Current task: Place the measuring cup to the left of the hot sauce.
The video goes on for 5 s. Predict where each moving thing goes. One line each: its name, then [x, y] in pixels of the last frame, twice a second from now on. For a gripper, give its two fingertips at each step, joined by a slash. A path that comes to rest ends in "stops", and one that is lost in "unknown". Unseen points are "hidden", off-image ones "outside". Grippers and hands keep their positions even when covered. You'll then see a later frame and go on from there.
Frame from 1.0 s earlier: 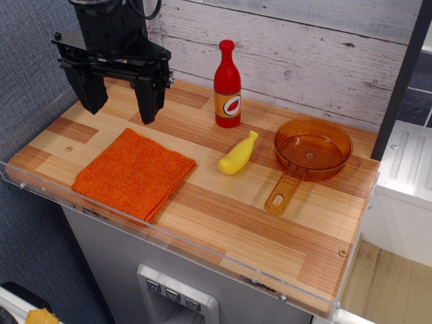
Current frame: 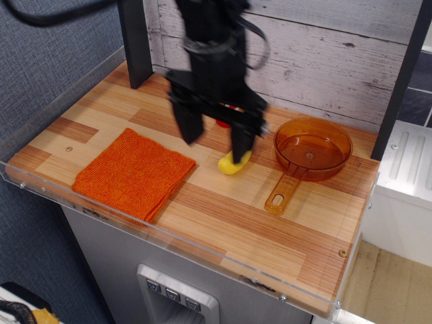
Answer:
transparent orange measuring cup: [308, 157] [308, 157] [308, 157] [326, 163] [327, 162] [299, 136] [209, 122] [158, 113] [140, 113] [147, 105] [153, 98]
black robot gripper: [191, 142]/[238, 162] [245, 169]/[290, 195] [256, 189]/[298, 217] [267, 199]/[293, 218] [261, 198]/[283, 215] [232, 182]/[258, 198] [155, 182]/[186, 194] [112, 172]/[144, 182] [103, 167]/[133, 171] [103, 146]/[130, 155] [104, 126]/[126, 138]

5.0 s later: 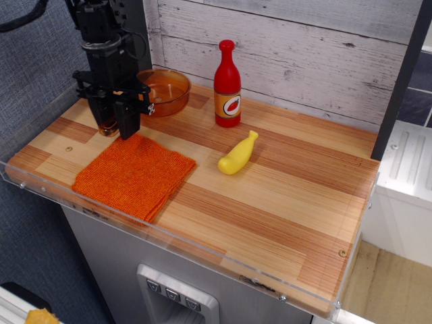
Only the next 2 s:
black robot gripper: [104, 126]/[126, 138] [96, 126]/[118, 138] [88, 133]/[120, 144] [92, 119]/[130, 135] [109, 108]/[151, 128]

